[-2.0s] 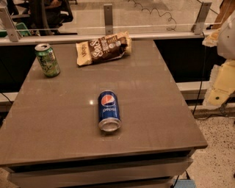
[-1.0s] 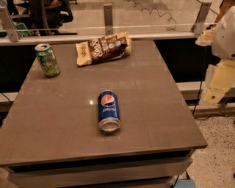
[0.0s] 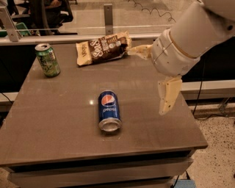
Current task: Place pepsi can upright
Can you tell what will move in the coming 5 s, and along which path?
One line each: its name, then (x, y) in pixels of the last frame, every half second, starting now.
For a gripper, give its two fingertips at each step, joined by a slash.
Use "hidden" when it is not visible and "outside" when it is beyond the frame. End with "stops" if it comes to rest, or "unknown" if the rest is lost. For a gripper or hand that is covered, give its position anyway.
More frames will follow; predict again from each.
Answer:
blue pepsi can: (109, 111) (109, 111) (109, 111) (109, 111) (109, 111) (109, 111) (109, 111) (107, 111) (100, 111) (92, 110) (86, 106)
robot gripper with yellow fingers: (128, 53)/(162, 113) (121, 55)/(162, 111) (114, 57)/(162, 109) (105, 67)/(161, 108) (93, 91)/(156, 111) (83, 101)/(146, 110) (75, 108)/(137, 109) (83, 114)/(125, 111) (84, 115)/(114, 110) (78, 113)/(106, 107) (71, 109)/(101, 104)

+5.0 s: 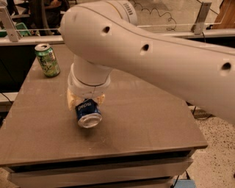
blue pepsi can: (86, 106) (90, 113) (96, 109) (95, 94) (94, 83) (93, 77) (92, 71) (90, 60) (89, 64) (89, 65) (93, 71)
robot gripper with yellow fingers: (71, 109)/(101, 104) (75, 117)/(105, 109) (80, 113)/(107, 105) (79, 93)/(102, 88) (80, 81)/(100, 77) (79, 75)/(98, 72) (78, 68)/(96, 66) (76, 59)/(93, 55) (77, 65)/(90, 56) (78, 69)/(91, 57) (84, 77)/(95, 61)

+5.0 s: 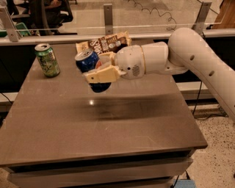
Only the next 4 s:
blue pepsi can: (93, 71) (103, 77) (112, 81) (119, 83) (123, 86) (127, 89) (129, 90) (129, 91) (129, 93)
robot gripper with yellow fingers: (84, 77)/(95, 61) (96, 85)/(104, 66) (104, 88)/(112, 70) (111, 89)/(119, 72) (116, 92)/(123, 75) (120, 95)/(127, 78) (122, 96)/(128, 79) (131, 104)/(131, 74) (140, 111)/(135, 69)

